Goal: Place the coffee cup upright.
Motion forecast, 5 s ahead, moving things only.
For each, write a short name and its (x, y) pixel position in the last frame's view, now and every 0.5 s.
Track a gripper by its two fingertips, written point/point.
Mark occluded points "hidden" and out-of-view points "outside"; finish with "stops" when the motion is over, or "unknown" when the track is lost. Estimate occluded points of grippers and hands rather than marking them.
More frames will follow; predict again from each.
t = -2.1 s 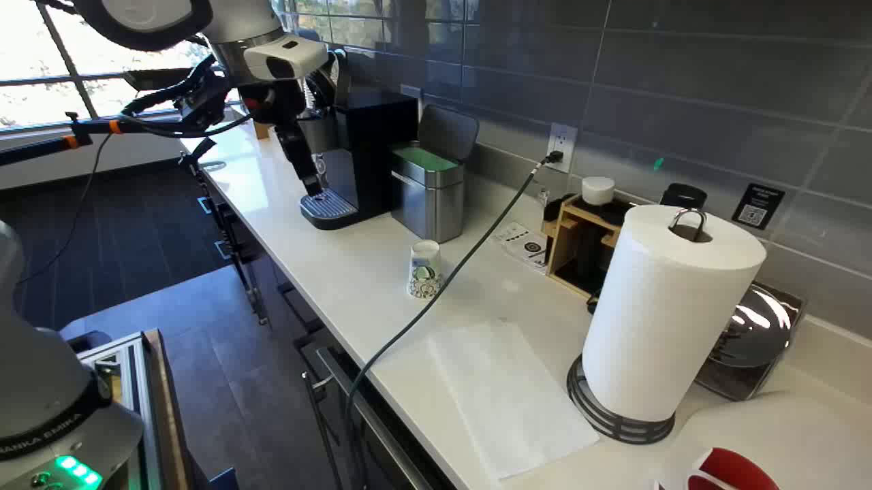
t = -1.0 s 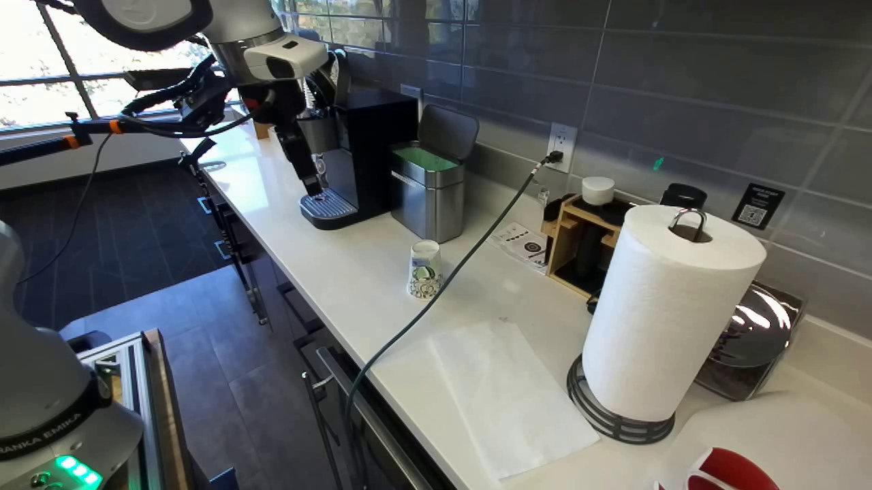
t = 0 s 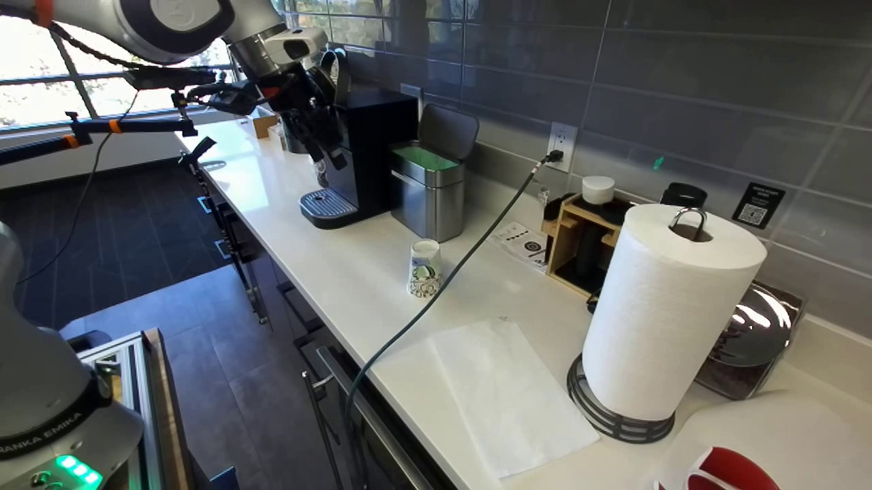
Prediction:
gripper: (343, 169)/(321, 162) (370, 155)/(344, 168) (404, 160)/(380, 187) (422, 165)/(399, 195) (427, 192)/(400, 222) (415, 211)/(385, 236) (432, 218)/(406, 245) (438, 221)/(413, 248) (444, 232)/(415, 255) (445, 235)/(416, 253) (434, 248)/(401, 265)

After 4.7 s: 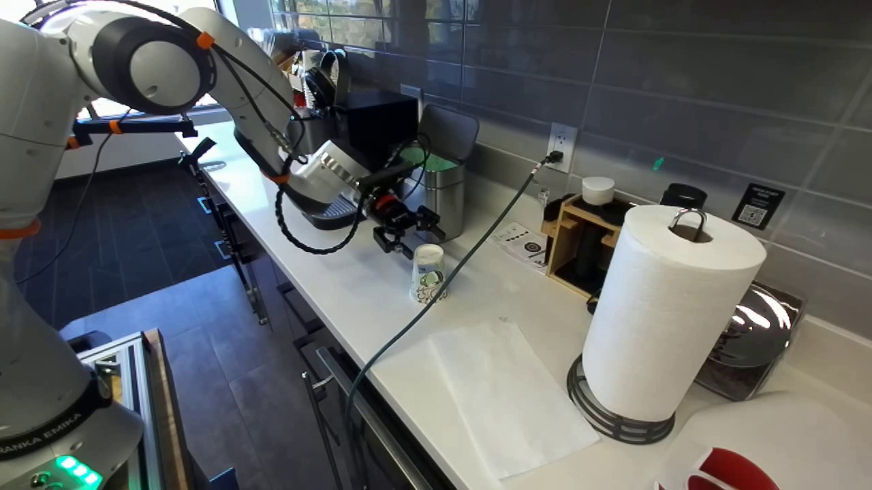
patterned paper coffee cup: (428, 275) (423, 279) (424, 279) (426, 279) (422, 282) (418, 272) (407, 257) (377, 253) (349, 254) (352, 232) (377, 212)
gripper: (444, 237)/(415, 254) (432, 253)/(398, 271) (439, 250)/(409, 273) (441, 247)/(409, 270) (438, 259)/(415, 273) (436, 253)/(414, 264) (442, 236)/(416, 245) (405, 253)/(377, 258) (373, 261)/(346, 264) (367, 246)/(341, 247) (395, 221)/(371, 223)

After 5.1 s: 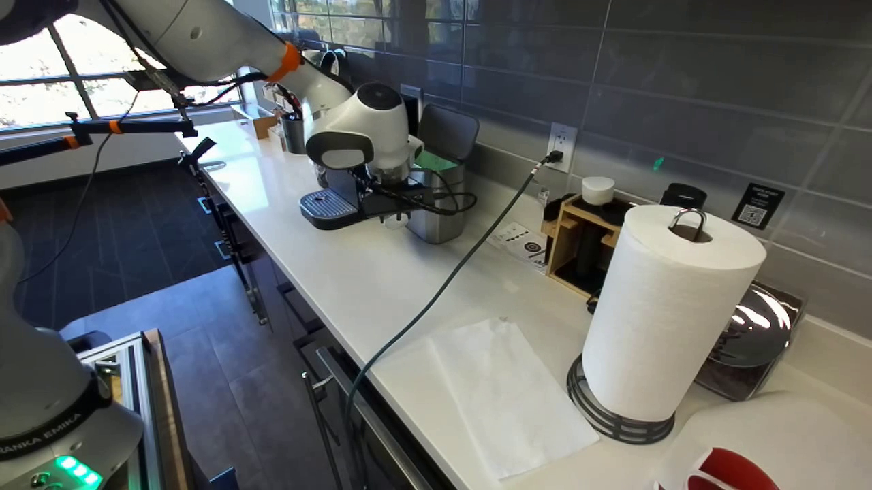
patterned paper coffee cup: (387, 207) (406, 235) (413, 252) (422, 249) (438, 248) (447, 248) (441, 248) stops
gripper: (406, 217)/(383, 221) (426, 242)/(403, 251) (430, 250)/(396, 262) (401, 229)/(364, 237) (378, 220)/(343, 219) (399, 207)/(369, 207) (426, 225)/(396, 224) (408, 217)/(379, 218) (390, 226)/(368, 220) (386, 224)/(374, 210) (407, 223)/(404, 203)

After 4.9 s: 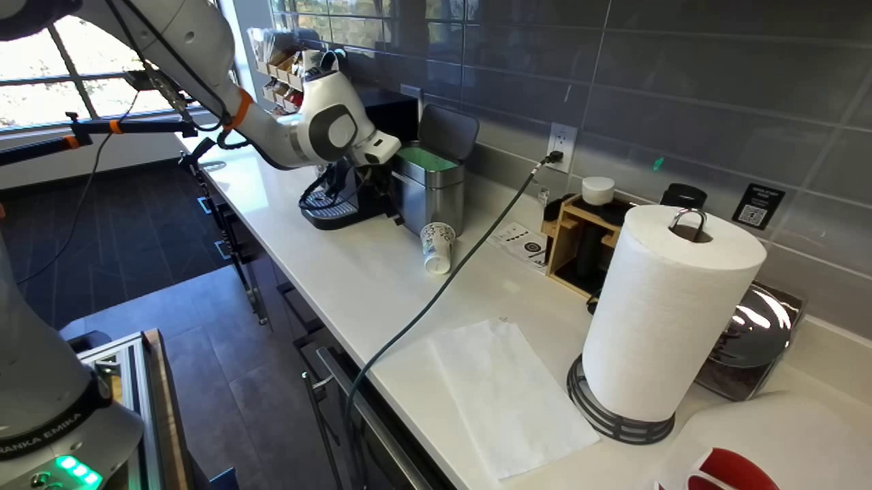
patterned paper coffee cup: (437, 248) (444, 248) (443, 248) (442, 248) (440, 248) (444, 248) (441, 246) (436, 244) (420, 245) (398, 252) (396, 255)
gripper: (402, 223)/(398, 203) (434, 228)/(434, 208) (421, 240)/(425, 223) (424, 242)/(428, 225) (428, 250)/(432, 234) (432, 244)/(434, 234) (431, 236)/(432, 236) (426, 239)/(426, 238) (415, 243)/(415, 242) (394, 253)/(395, 251) (390, 260)/(393, 245)

